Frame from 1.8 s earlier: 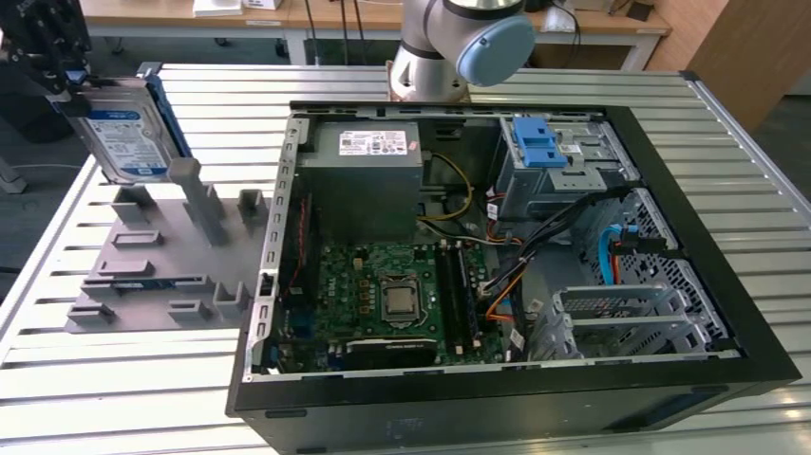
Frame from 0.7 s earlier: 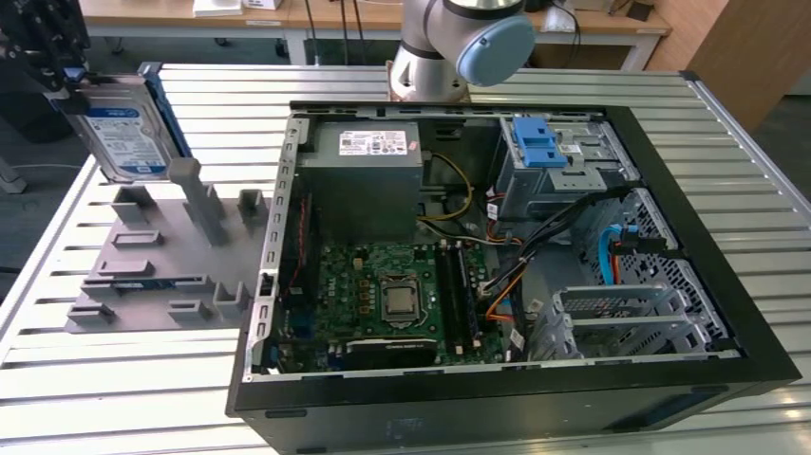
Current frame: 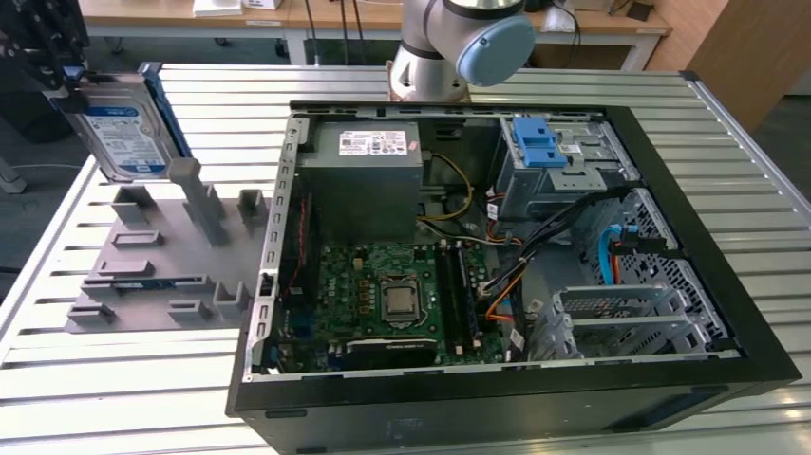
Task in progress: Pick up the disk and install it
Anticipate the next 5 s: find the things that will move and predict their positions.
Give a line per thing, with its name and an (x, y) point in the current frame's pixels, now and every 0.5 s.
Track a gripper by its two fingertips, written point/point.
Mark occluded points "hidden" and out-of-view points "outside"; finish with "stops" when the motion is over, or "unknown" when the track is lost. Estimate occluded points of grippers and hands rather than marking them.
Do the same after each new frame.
hard disk in blue caddy: (129, 126) (128, 126) (128, 125) (127, 124) (127, 123) (125, 118) (122, 113) (120, 108) (118, 106) stops
gripper: (89, 99)/(79, 114) (89, 98)/(79, 113) (88, 97)/(78, 112) (88, 97)/(78, 111) (88, 96)/(78, 111) (85, 92)/(75, 106) (80, 83)/(69, 98) (77, 79)/(66, 93) (75, 75)/(64, 90) stops

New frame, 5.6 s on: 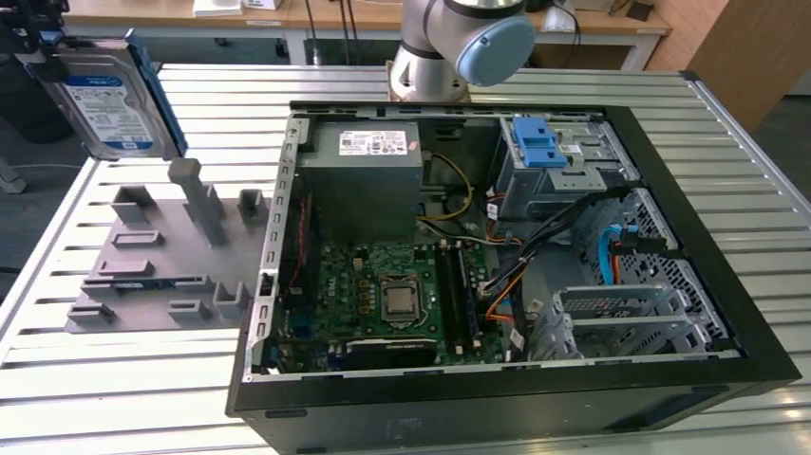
hard disk in blue caddy: (114, 99) (113, 97) (112, 95) (112, 95) (111, 93) (111, 93) (110, 92) (108, 89) (105, 83) (103, 79) (101, 74)
gripper: (71, 68)/(59, 83) (70, 67)/(58, 82) (68, 64)/(57, 79) (67, 63)/(56, 78) (67, 62)/(55, 77) (66, 61)/(54, 75) (66, 60)/(54, 75) (64, 58)/(52, 72) (60, 51)/(48, 66) (56, 44)/(43, 59) (53, 40)/(40, 54)

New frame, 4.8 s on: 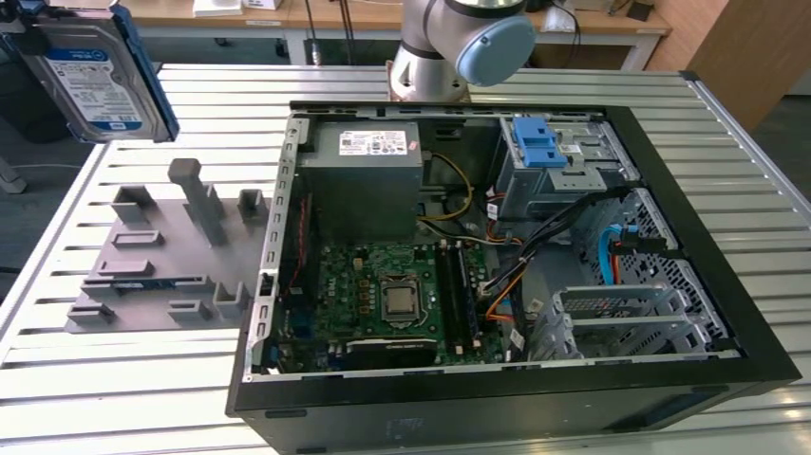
hard disk in blue caddy: (101, 76) (99, 71) (96, 66) (92, 59) (89, 53) (86, 48) (83, 42) (80, 37) (77, 30) (73, 24) (72, 20)
gripper: (54, 42)/(41, 56) (51, 36)/(38, 50) (47, 30)/(34, 44) (42, 22)/(28, 36) (38, 15)/(23, 29) (32, 7)/(18, 20) outside/(13, 13) outside/(10, 8) outside/(5, 1) outside outside

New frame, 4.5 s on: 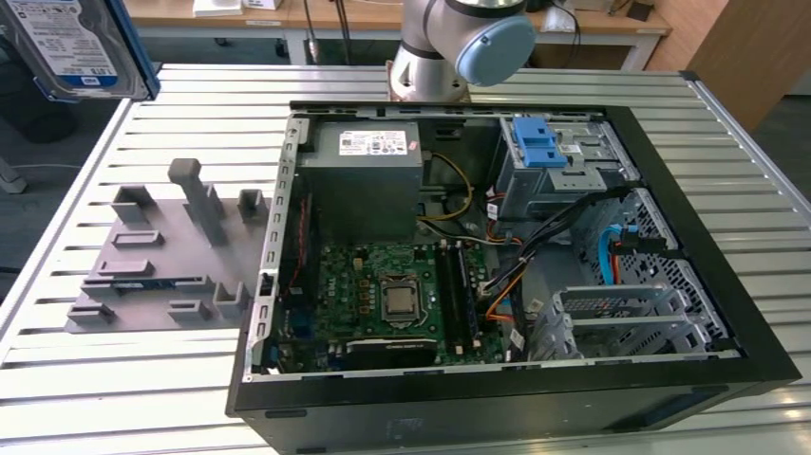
hard disk in blue caddy: (73, 24) (72, 20) (70, 18) (70, 16) (72, 18) (74, 20) (79, 22) (84, 25) (90, 28) (95, 30) (107, 31)

